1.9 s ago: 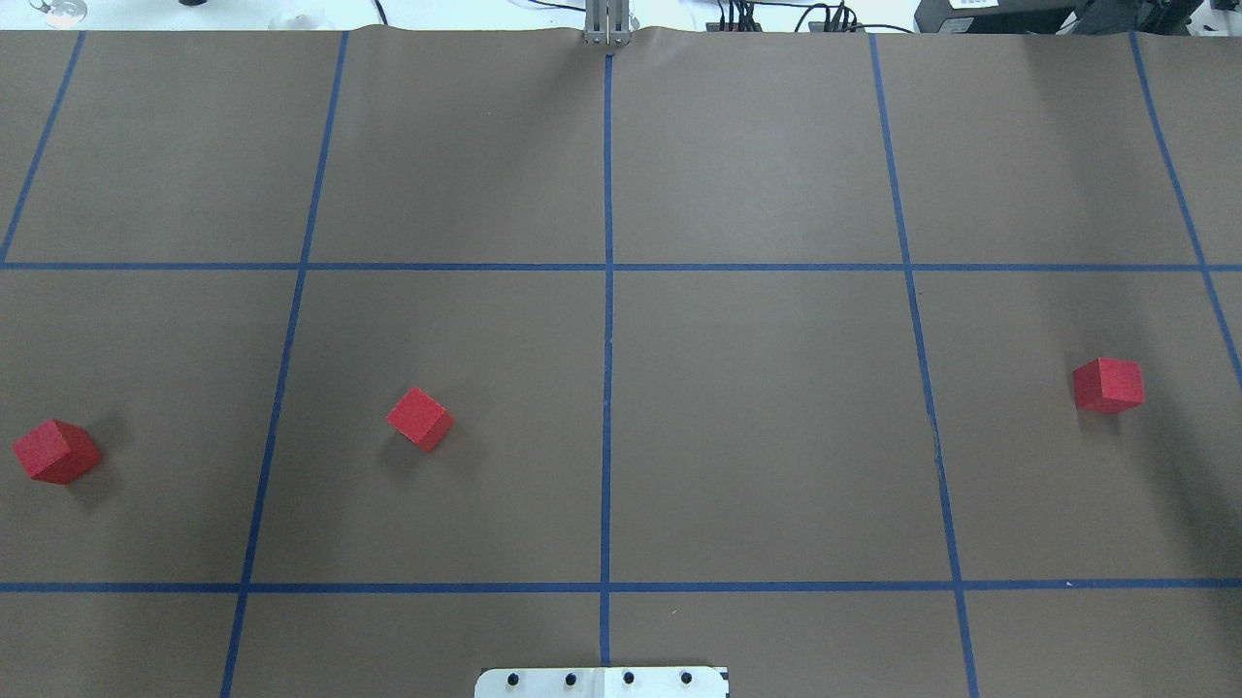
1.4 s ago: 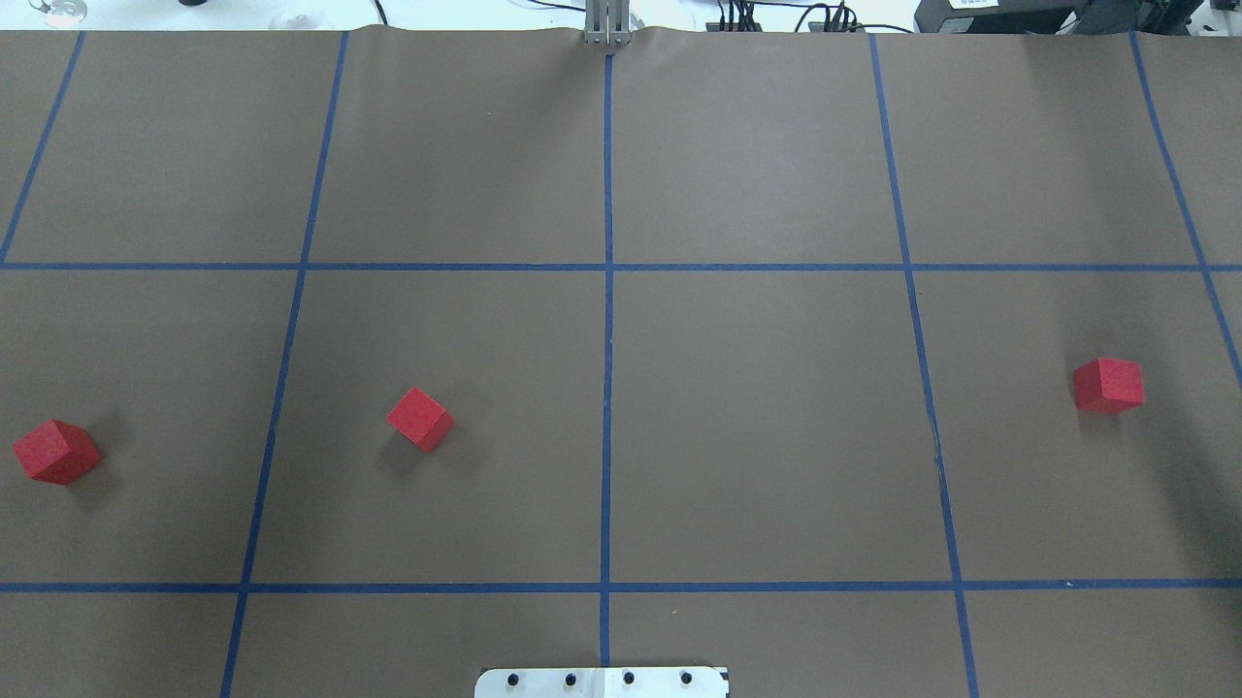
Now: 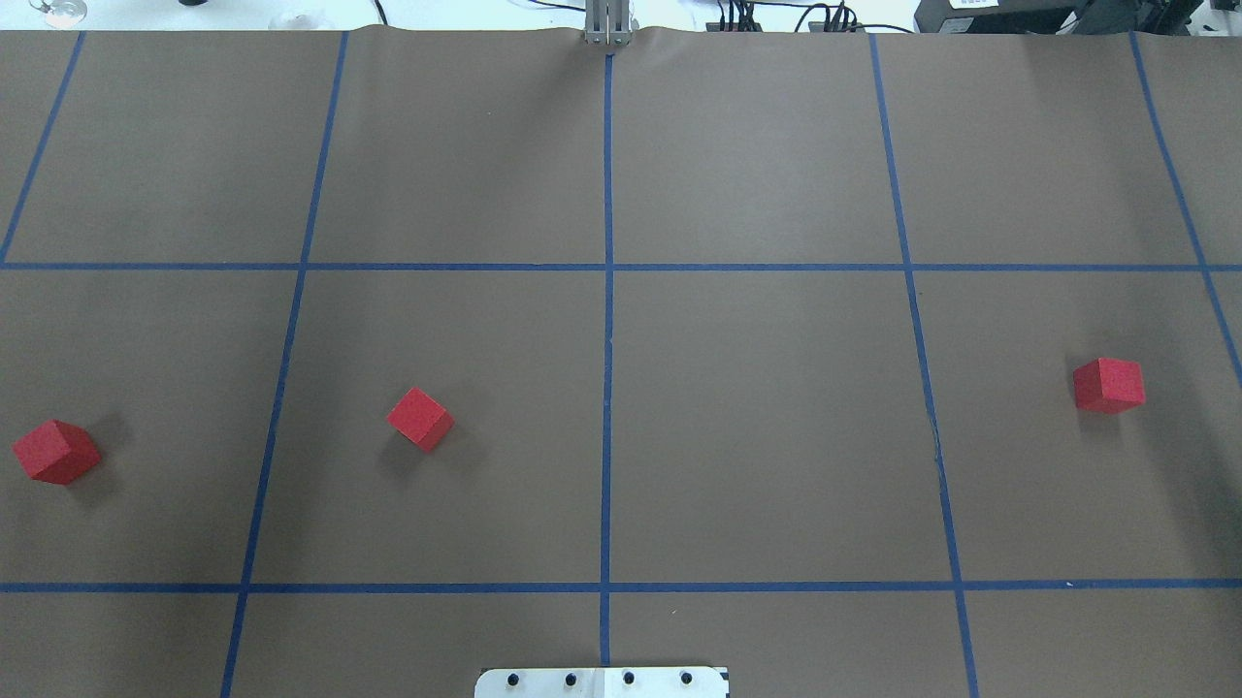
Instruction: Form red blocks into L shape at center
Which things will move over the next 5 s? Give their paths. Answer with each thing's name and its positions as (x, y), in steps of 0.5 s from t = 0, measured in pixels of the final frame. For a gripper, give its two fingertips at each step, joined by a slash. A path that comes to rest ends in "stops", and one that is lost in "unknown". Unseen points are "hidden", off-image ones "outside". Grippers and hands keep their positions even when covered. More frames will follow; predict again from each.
red block: (1108, 384) (1108, 384) (1108, 384) (1108, 384) (1101, 382) (1094, 379) (1012, 363) (820, 360) (685, 385) (623, 389) (619, 388)
robot's right gripper: outside outside (1145, 342)/(1213, 343) (1096, 361)/(1166, 368) (1079, 379)/(1151, 385) (1084, 387)/(1144, 392) (997, 362)/(1036, 368) (782, 353)/(822, 364) (642, 390)/(684, 399) (601, 390)/(643, 397) (599, 391)/(641, 394)

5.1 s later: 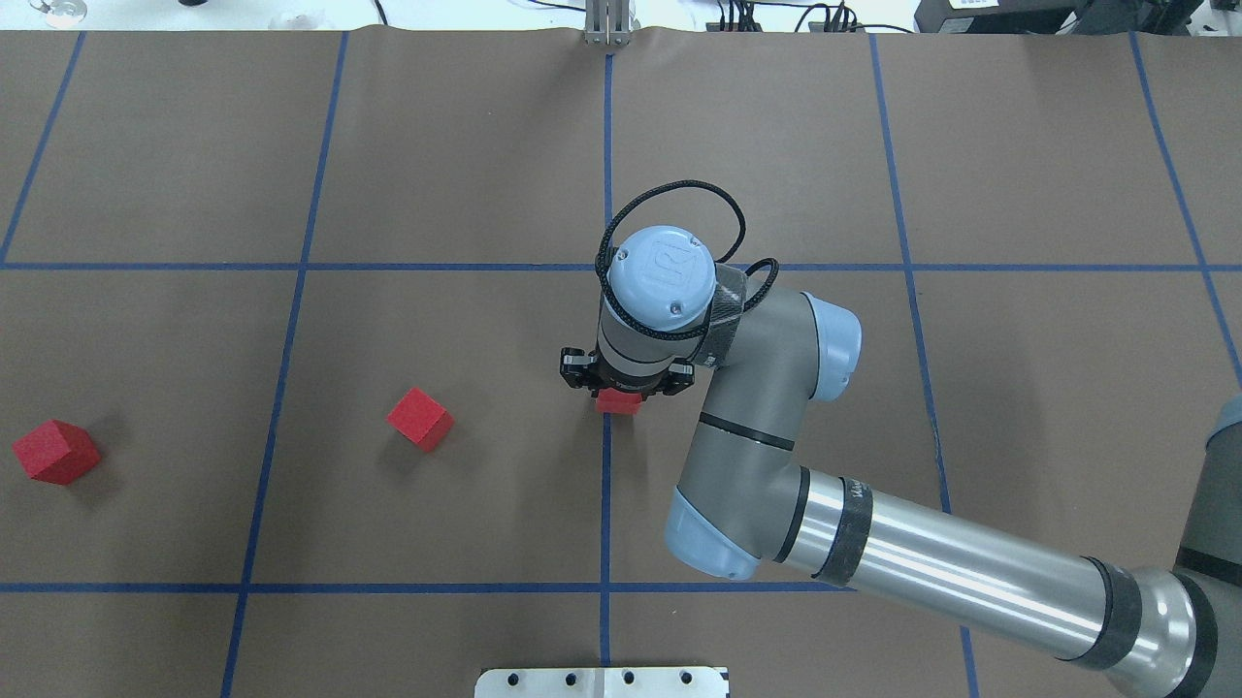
red block: (419, 419) (419, 419) (419, 419) (419, 419) (419, 419) (419, 419) (419, 419) (419, 419) (419, 419) (419, 421) (445, 404)
robot's left gripper: outside outside outside outside (111, 334)/(191, 301) (300, 401)/(373, 356) (361, 437)/(423, 386) (378, 439)/(435, 387) (383, 441)/(440, 388) (387, 441)/(439, 393) (421, 422)/(454, 392)
robot's right gripper: (599, 391)/(641, 394) (590, 387)/(631, 389) (589, 389)/(630, 390) (577, 376)/(647, 379) (664, 311)/(739, 322) (770, 302)/(843, 310) (783, 304)/(856, 311) stops

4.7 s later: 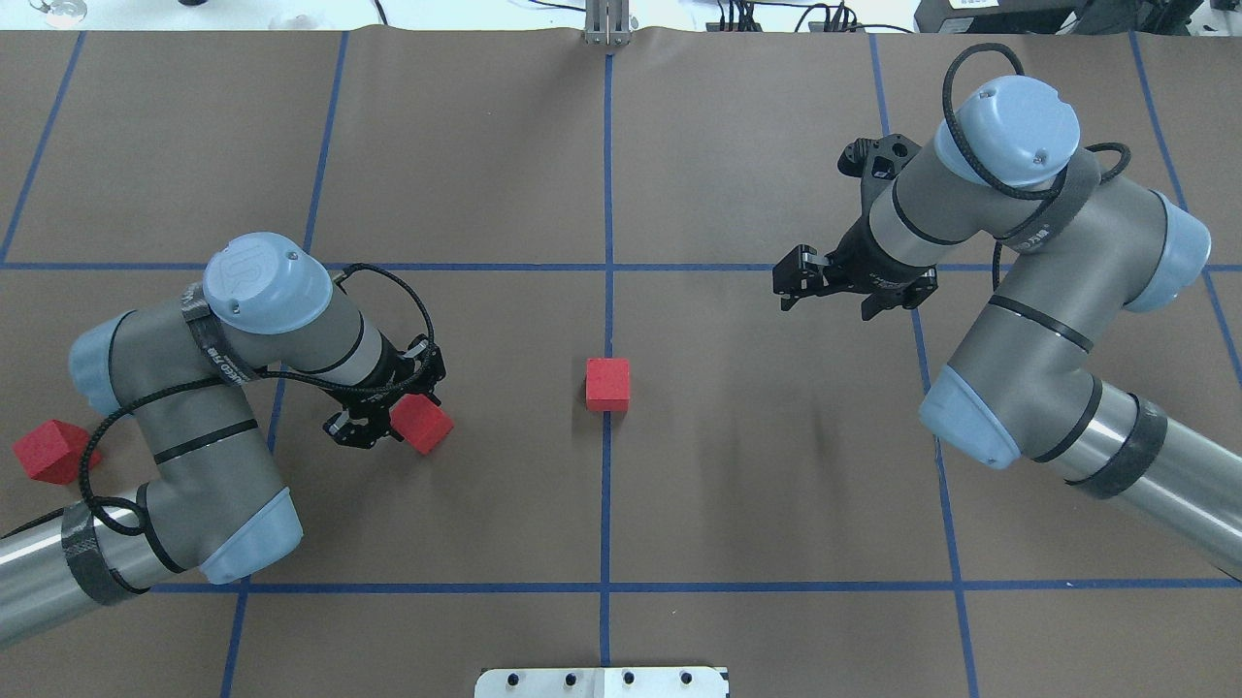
red block: (419, 423) (466, 389) (516, 353) (565, 321) (583, 319) (598, 324) (602, 336) (605, 347) stops
robot's left gripper: (398, 436)/(438, 398) (443, 401)/(480, 377) (501, 349)/(545, 348) (554, 311)/(596, 315) (573, 305)/(615, 309) (581, 319)/(622, 323) (586, 335)/(627, 337) stops

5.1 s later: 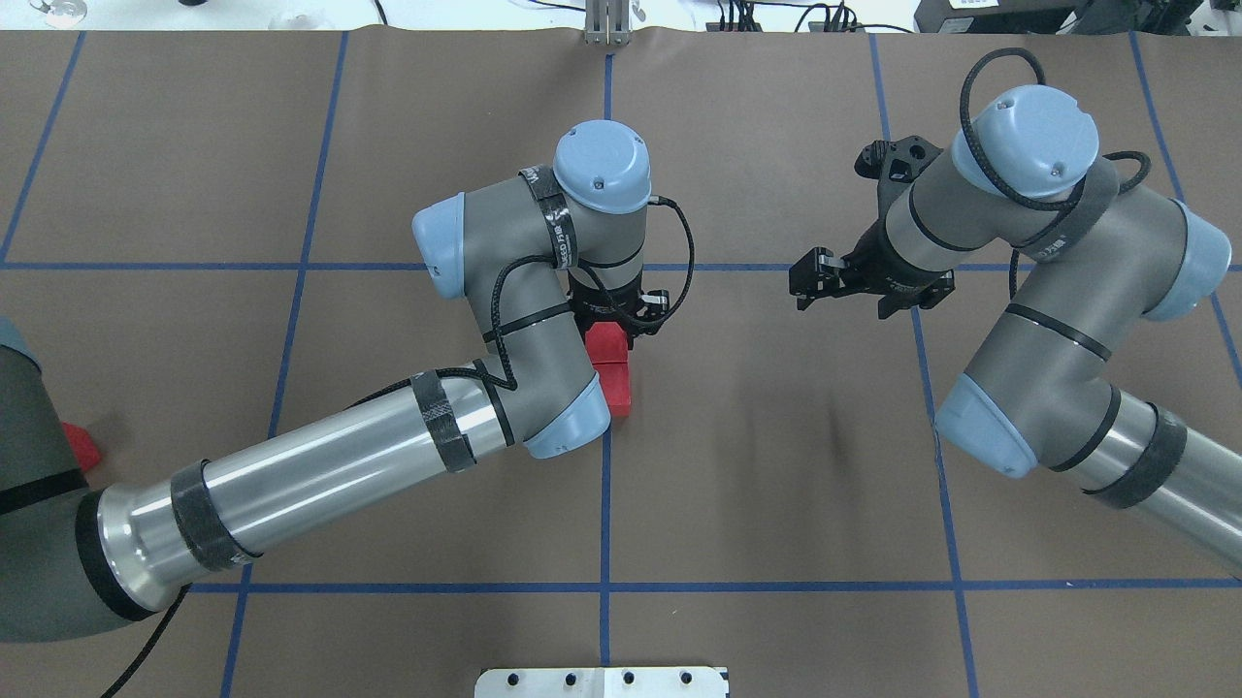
robot's left gripper: (588, 344)/(628, 344) (574, 340)/(644, 341) (545, 314)/(619, 312) (322, 329)/(396, 342) (78, 325)/(138, 370) (6, 377)/(55, 425) (23, 399)/(71, 439) (26, 399)/(75, 439) (41, 411)/(88, 454) (44, 418)/(90, 459) (55, 425)/(84, 451)

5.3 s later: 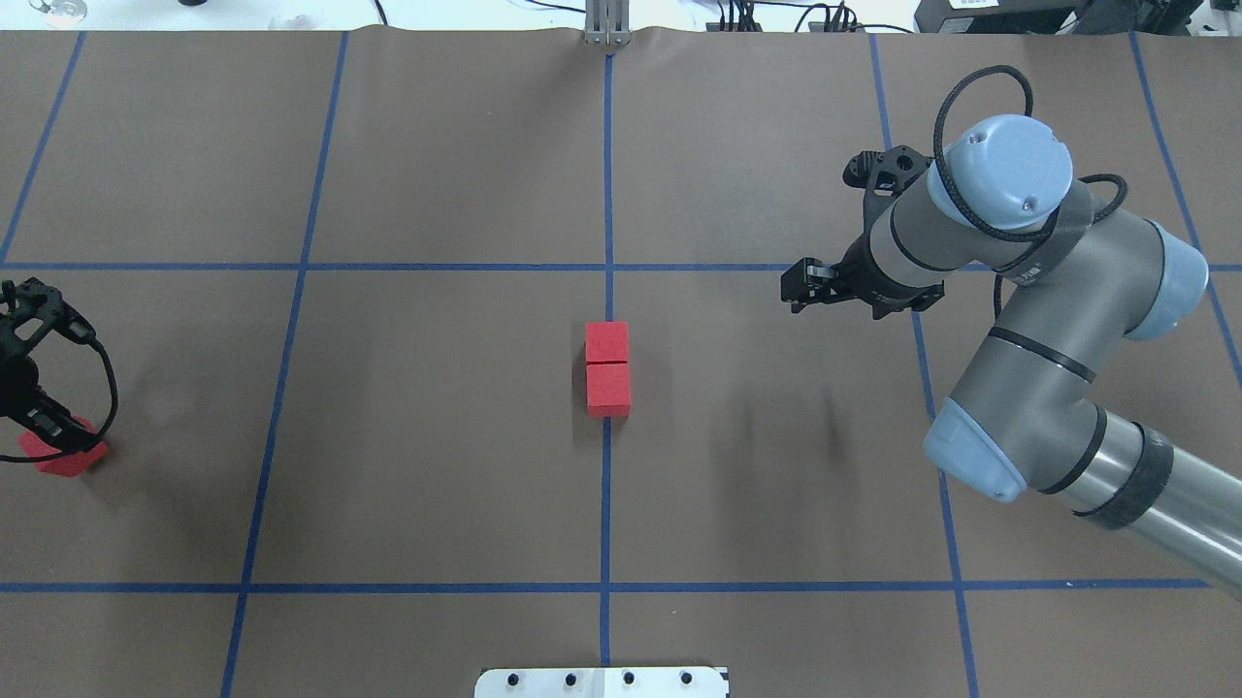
red block: (64, 446) (141, 401) (253, 378) (369, 358) (453, 331) (493, 303) (505, 299) (523, 313) (540, 330) (553, 338) (561, 342)
robot's left gripper: (65, 417)/(94, 443) (124, 379)/(168, 391) (226, 364)/(274, 343) (353, 358)/(384, 323) (445, 340)/(455, 301) (478, 321)/(475, 282) (488, 312)/(479, 273) (513, 335)/(504, 296) (526, 348)/(518, 309) (548, 360)/(540, 321) (549, 362)/(542, 323)
robot's right gripper: (797, 307)/(871, 312) (798, 306)/(873, 311) (814, 306)/(889, 311) (850, 289)/(926, 298) (911, 273)/(988, 286) (940, 271)/(1017, 284) stops

